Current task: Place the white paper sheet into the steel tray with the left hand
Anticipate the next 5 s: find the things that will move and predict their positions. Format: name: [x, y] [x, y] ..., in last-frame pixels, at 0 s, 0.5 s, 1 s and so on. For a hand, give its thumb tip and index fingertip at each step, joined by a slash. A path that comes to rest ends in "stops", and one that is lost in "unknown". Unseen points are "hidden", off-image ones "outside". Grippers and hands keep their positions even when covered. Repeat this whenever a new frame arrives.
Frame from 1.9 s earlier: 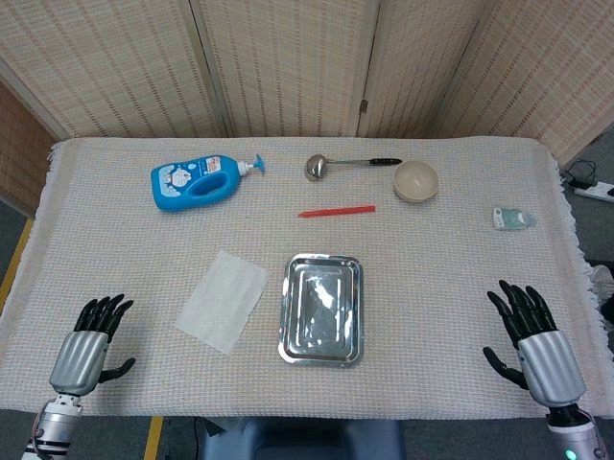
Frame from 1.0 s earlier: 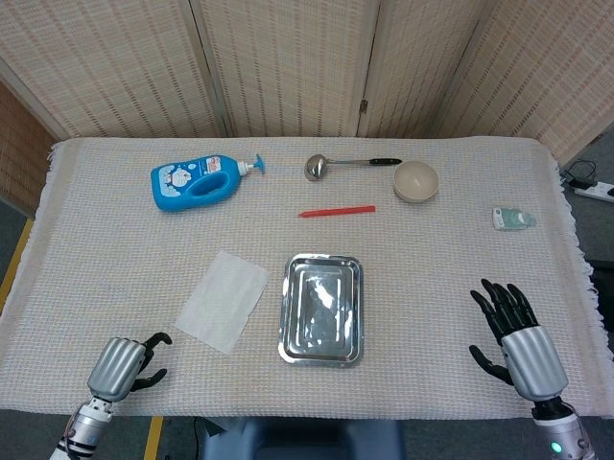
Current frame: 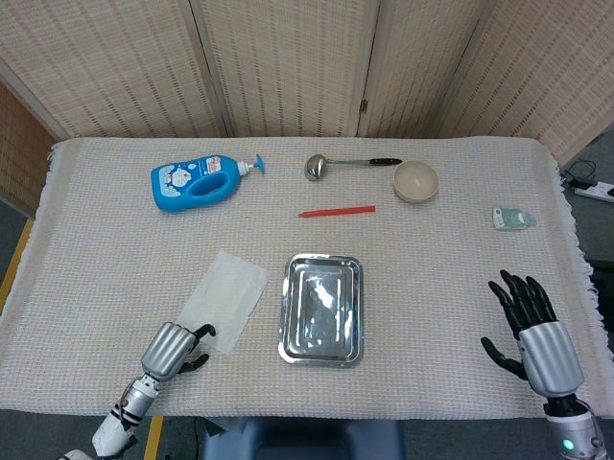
white paper sheet: [223, 302] [225, 300] [227, 298] [226, 296] [227, 298] [243, 310] [289, 303] [319, 301] [322, 306] [318, 314] [321, 317]
left robot hand: [207, 356]/[214, 334] [217, 347]/[223, 332] [221, 343]/[221, 336] [217, 340]/[218, 333] [217, 333]/[218, 327] [235, 323]/[238, 317] [279, 300]/[285, 288] [317, 318]/[325, 309] [313, 331]/[320, 323] [311, 347]/[317, 339] [313, 359]/[333, 329]
right robot hand: [483, 338]/[488, 282] [502, 332]/[519, 275] [510, 332]/[532, 274] [508, 333]/[528, 277] [505, 340]/[523, 282] [504, 356]/[523, 297] [510, 356]/[530, 296] [524, 356]/[551, 295] [537, 356]/[570, 295] [585, 361]/[606, 303] [581, 357]/[612, 301]

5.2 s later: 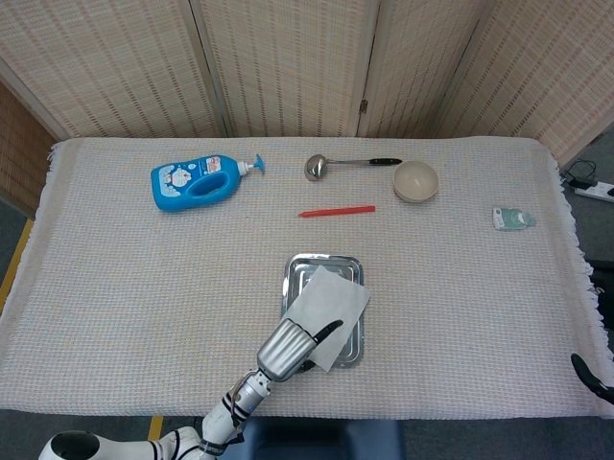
white paper sheet: [323, 318] [324, 318] [324, 317] [324, 317] [324, 317] [323, 316] [321, 312] [315, 309] stops
left robot hand: [315, 363]/[342, 322] [317, 365]/[342, 316] [318, 356]/[339, 320] [326, 341]/[345, 326] [335, 328]/[353, 315] [335, 320]/[353, 307] [329, 315]/[346, 301] [323, 309]/[340, 293] [319, 321]/[336, 305] [305, 338]/[324, 319] [287, 342]/[304, 322]
right robot hand: [573, 355]/[612, 299] [568, 352]/[612, 296] [560, 354]/[607, 295] [552, 354]/[597, 291] [551, 350]/[595, 288] [553, 347]/[595, 284] [553, 346]/[596, 284] [558, 348]/[602, 287] [551, 351]/[592, 289] [539, 354]/[576, 291] [526, 356]/[554, 291]

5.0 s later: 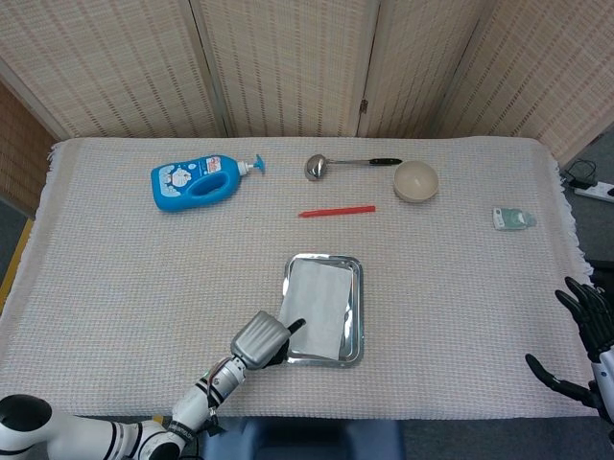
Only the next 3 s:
left robot hand: [288, 341]/[305, 321] [276, 347]/[292, 330] [273, 351]/[288, 337] [282, 355]/[296, 339] [283, 353]/[298, 336] [261, 336]/[275, 304] [154, 343]/[142, 297]
right robot hand: [527, 356]/[555, 291] [515, 356]/[539, 293] [512, 359]/[536, 296] [520, 359]/[547, 295] [522, 359]/[550, 295] [514, 359]/[538, 294] [494, 351]/[508, 289]

